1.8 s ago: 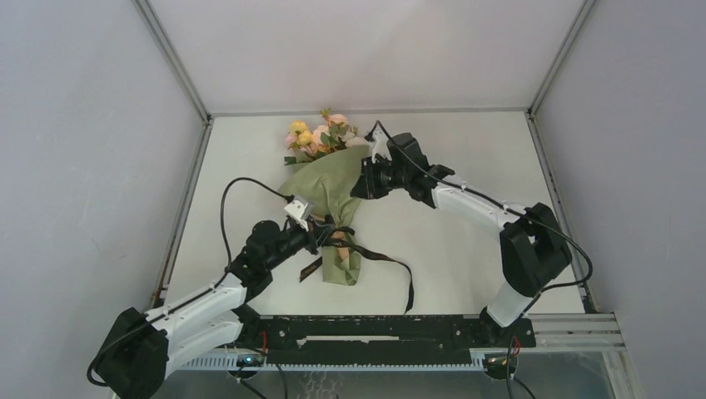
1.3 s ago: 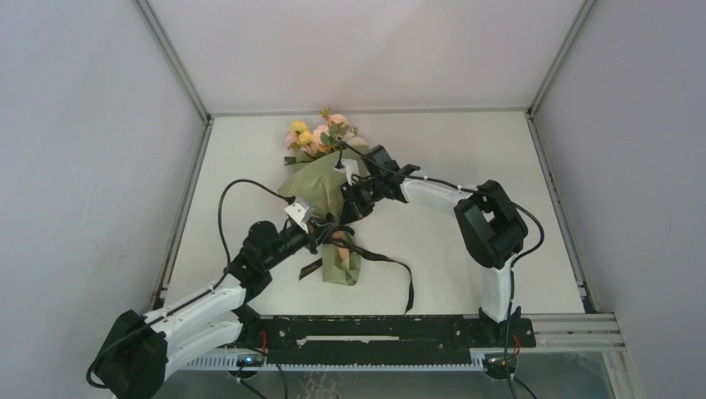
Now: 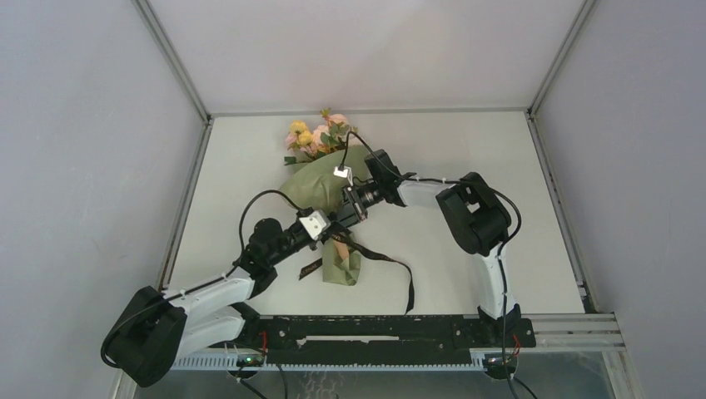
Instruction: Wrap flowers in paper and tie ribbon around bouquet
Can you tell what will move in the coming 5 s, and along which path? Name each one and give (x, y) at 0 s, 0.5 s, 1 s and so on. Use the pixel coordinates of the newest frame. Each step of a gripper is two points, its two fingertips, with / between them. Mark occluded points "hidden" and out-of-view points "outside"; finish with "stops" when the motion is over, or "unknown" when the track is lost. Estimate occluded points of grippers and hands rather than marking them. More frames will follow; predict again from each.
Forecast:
robot's right gripper: (334, 230)/(334, 229) (332, 228)/(333, 227) (331, 228)/(332, 227) (326, 227)/(327, 225) (323, 232)/(327, 230) (326, 242)/(329, 241) (330, 241)/(330, 241) (326, 234)/(326, 234) (321, 238)/(324, 237) (323, 240)/(323, 240) (329, 239)/(329, 239)

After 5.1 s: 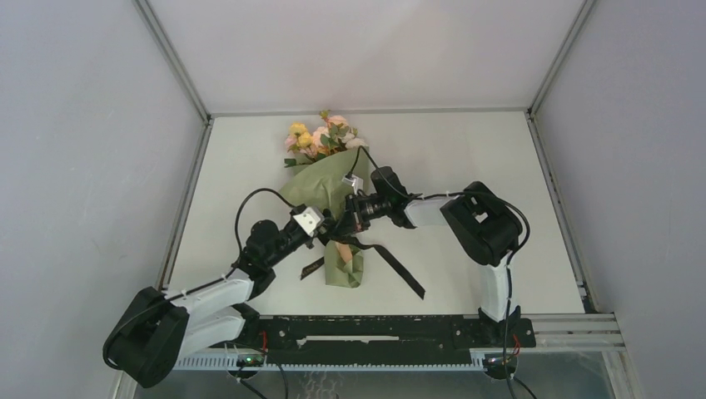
robot's left gripper: (330, 214)/(330, 214) (316, 223)/(316, 223) (305, 216)/(322, 223) (293, 212)/(321, 225) (330, 225)/(332, 242) (343, 227)/(342, 238) (341, 229)/(340, 234) (340, 227)/(340, 227) stops
robot's right gripper: (333, 235)/(333, 235) (341, 228)/(341, 228) (341, 226)/(341, 226) (339, 229)/(339, 229) (339, 230)/(339, 230) (339, 232)/(339, 232) (339, 232)/(339, 232) (340, 232)/(340, 232) (342, 229)/(342, 229) (344, 226)/(344, 226) (348, 224)/(348, 224)

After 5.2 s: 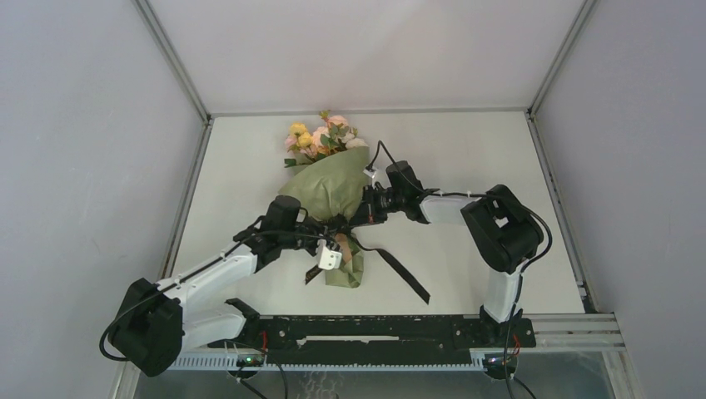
black ribbon: (364, 249) (364, 249) (364, 249) (364, 249) (364, 249) (362, 247) (353, 243) (343, 238) stops
robot's left gripper: (336, 230)/(336, 230) (330, 223)/(328, 243) (311, 227)/(314, 247) (320, 219)/(323, 234) (322, 224)/(322, 224) (308, 229)/(308, 229) (292, 231)/(292, 231) (280, 232)/(280, 232) (279, 233)/(279, 233) (280, 236)/(280, 237) (255, 205)/(279, 230)
robot's right gripper: (349, 224)/(349, 224) (349, 222)/(349, 222) (348, 222)/(348, 222) (348, 222)/(348, 222) (348, 222)/(348, 222) (360, 216)/(360, 216) (374, 228)/(374, 228) (391, 241)/(391, 241) (398, 241)/(398, 241) (398, 241)/(399, 241) (432, 188)/(459, 190)

